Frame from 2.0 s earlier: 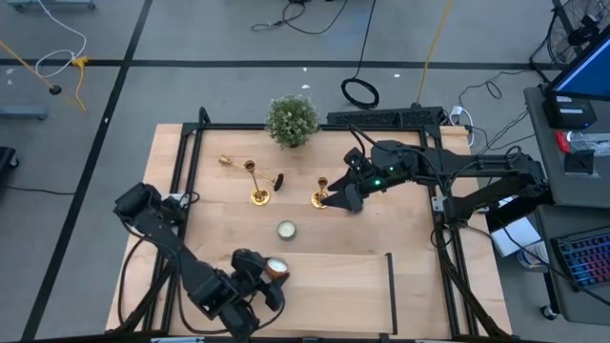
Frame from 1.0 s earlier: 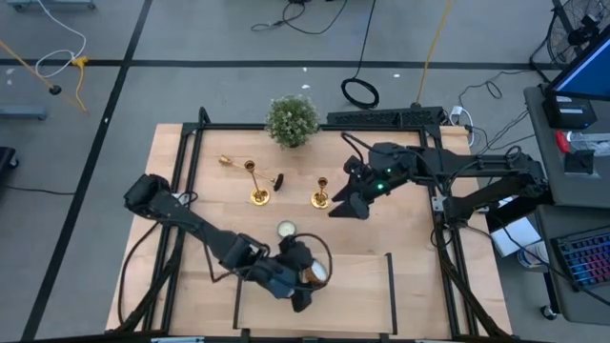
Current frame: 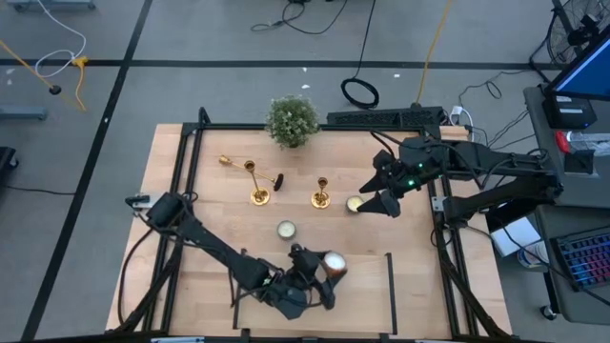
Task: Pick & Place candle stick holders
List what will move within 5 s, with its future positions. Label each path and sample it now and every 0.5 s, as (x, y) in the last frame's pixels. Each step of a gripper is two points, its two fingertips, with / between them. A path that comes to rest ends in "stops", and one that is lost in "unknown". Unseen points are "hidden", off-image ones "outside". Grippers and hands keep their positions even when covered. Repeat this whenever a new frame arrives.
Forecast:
white candle in copper jar: (334, 264) (336, 276) (334, 288) (335, 295) stops
robot's left gripper: (334, 254)/(347, 271) (339, 268)/(348, 288) (336, 276)/(346, 298) (335, 283)/(342, 299) (335, 277)/(342, 292) (344, 282)/(346, 288) (345, 290)/(345, 290) (323, 270)/(323, 270) (320, 285)/(320, 285) (310, 312)/(310, 313) (304, 313)/(304, 314)
robot's right gripper: (357, 209)/(359, 192) (357, 209)/(359, 192) (357, 209)/(359, 192) (357, 211)/(359, 194) (356, 220)/(358, 201) (362, 229)/(363, 211) (379, 266)/(377, 248) (369, 298)/(368, 295) (355, 293)/(355, 292) (347, 283)/(347, 283) (350, 292)/(350, 292)

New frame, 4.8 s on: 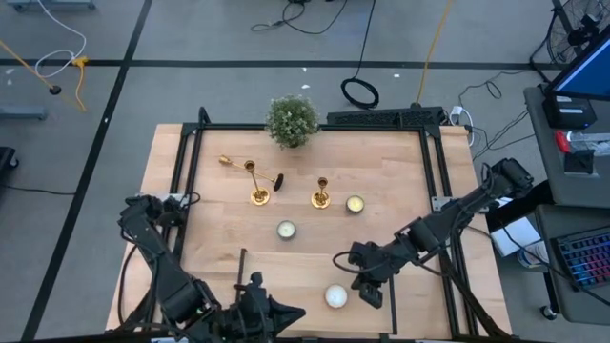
white candle in copper jar: (335, 296) (330, 300) (324, 304) (316, 311) (315, 311) (315, 311) hidden hidden hidden (315, 298) hidden
robot's left gripper: (305, 314)/(305, 314) (303, 314)/(303, 315) (302, 313)/(302, 314) (298, 318)/(298, 318) (301, 331)/(301, 331) (324, 317)/(324, 317) (336, 323)/(336, 323) (325, 325)/(325, 325) (323, 330)/(323, 330) (337, 284)/(337, 284) (332, 298)/(332, 298)
robot's right gripper: (351, 288)/(351, 288) (344, 299)/(344, 299) (336, 297)/(336, 297) (328, 305)/(328, 305) (320, 299)/(320, 299) (358, 247)/(358, 246) (377, 239)/(377, 239) (375, 241)/(375, 241) stops

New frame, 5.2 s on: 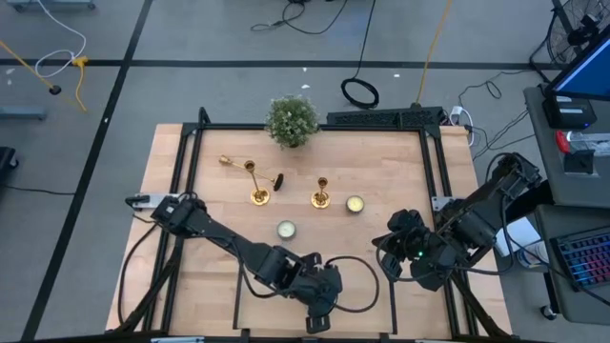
robot's left gripper: (332, 298)/(332, 298) (326, 302)/(326, 302) (316, 306)/(316, 306) (307, 307)/(307, 307) (300, 310)/(300, 310) (292, 311)/(292, 311) (286, 312)/(286, 312) (281, 316)/(281, 316) (280, 318)/(280, 318) (275, 319)/(275, 319) (280, 312)/(280, 312)

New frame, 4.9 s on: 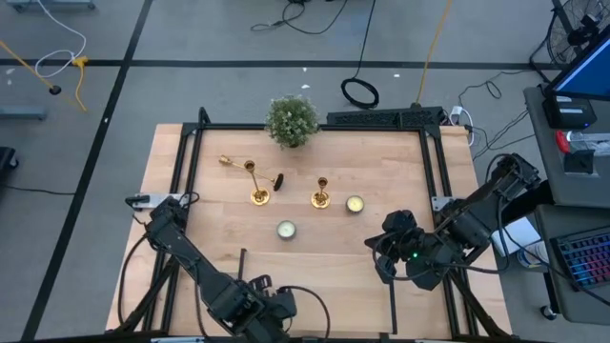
robot's left gripper: (281, 320)/(281, 320) (248, 297)/(248, 297) (240, 308)/(240, 308) (239, 307)/(239, 307) (240, 300)/(240, 300) (240, 303)/(240, 303) (241, 309)/(241, 309) (240, 306)/(240, 306) (273, 297)/(273, 297) (277, 303)/(277, 303) (295, 276)/(295, 276)

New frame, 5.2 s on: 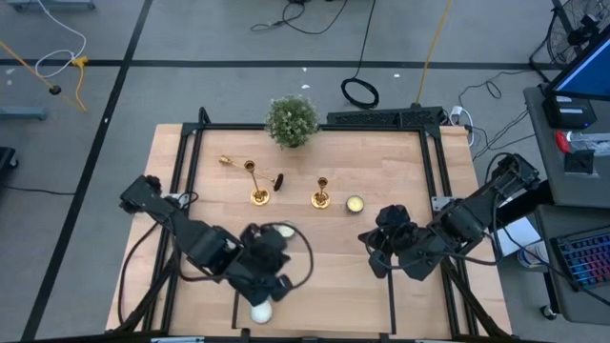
robot's left gripper: (290, 258)/(290, 258) (264, 226)/(264, 226) (271, 221)/(271, 221) (264, 213)/(264, 213) (247, 230)/(247, 230) (231, 199)/(231, 199) (219, 174)/(219, 174) (224, 185)/(224, 185) (232, 186)/(232, 186) (240, 175)/(240, 176) (247, 177)/(251, 181)
robot's right gripper: (358, 237)/(358, 237) (353, 229)/(353, 229) (339, 223)/(339, 223) (331, 218)/(331, 218) (329, 229)/(329, 229) (338, 210)/(338, 210) (337, 205)/(337, 205) (336, 200)/(336, 200) (334, 187)/(334, 187) stops

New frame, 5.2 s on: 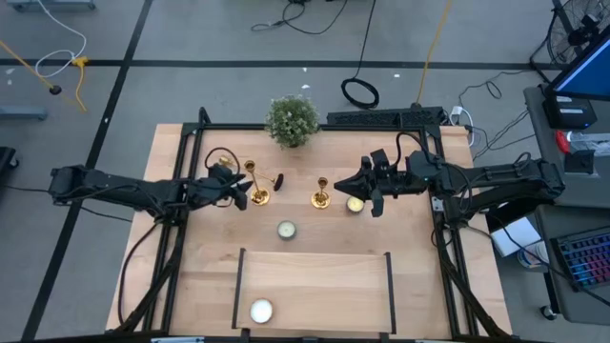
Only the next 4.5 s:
tall gold candlestick holder: (256, 185) (256, 186) (256, 186) (256, 186) (256, 183) (256, 180) (255, 177) (249, 219) (252, 251) (257, 253)
robot's left gripper: (247, 176)/(254, 182) (253, 189)/(258, 198) (252, 178)/(258, 186) (258, 181)/(265, 189) (262, 184)/(266, 188) (270, 185)/(270, 185) (267, 178)/(268, 179) (264, 225)/(264, 225) (263, 253)/(263, 254) (269, 252)/(269, 253)
robot's right gripper: (334, 184)/(334, 184) (334, 185)/(334, 185) (334, 185)/(334, 185) (334, 185)/(334, 185) (334, 188)/(334, 188) (335, 192)/(335, 192) (336, 199)/(336, 199) (337, 192)/(337, 192) stops

